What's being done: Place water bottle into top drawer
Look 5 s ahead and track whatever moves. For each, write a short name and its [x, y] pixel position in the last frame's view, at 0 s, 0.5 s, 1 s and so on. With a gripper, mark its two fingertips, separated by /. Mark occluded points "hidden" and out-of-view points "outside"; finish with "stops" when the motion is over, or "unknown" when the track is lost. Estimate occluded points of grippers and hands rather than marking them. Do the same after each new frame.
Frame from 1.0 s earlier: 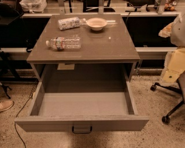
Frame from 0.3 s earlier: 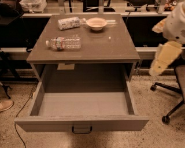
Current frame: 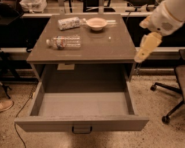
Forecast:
robot gripper: [138, 60]/[138, 54] [118, 49]/[118, 44] [100, 47]/[100, 41] [92, 48]/[92, 42] [89, 49]/[90, 42] [78, 49]/[79, 43] [69, 51]/[70, 44] [65, 50]/[66, 43] [62, 48]/[64, 41] stops

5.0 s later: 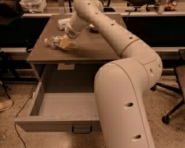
clear water bottle with red label: [62, 42] [66, 40] [70, 41] [73, 47] [80, 60] [88, 73] [91, 80] [92, 82] [92, 82] [96, 86] [99, 89]
robot gripper: [62, 48]/[64, 42] [66, 47]/[68, 40] [70, 48]/[72, 41] [73, 54]/[75, 46] [79, 66]/[82, 59] [86, 79]/[88, 72] [88, 85]/[92, 79] [88, 87]/[92, 81] [89, 87]/[93, 82] [89, 88]/[94, 82] [91, 91]/[95, 84]

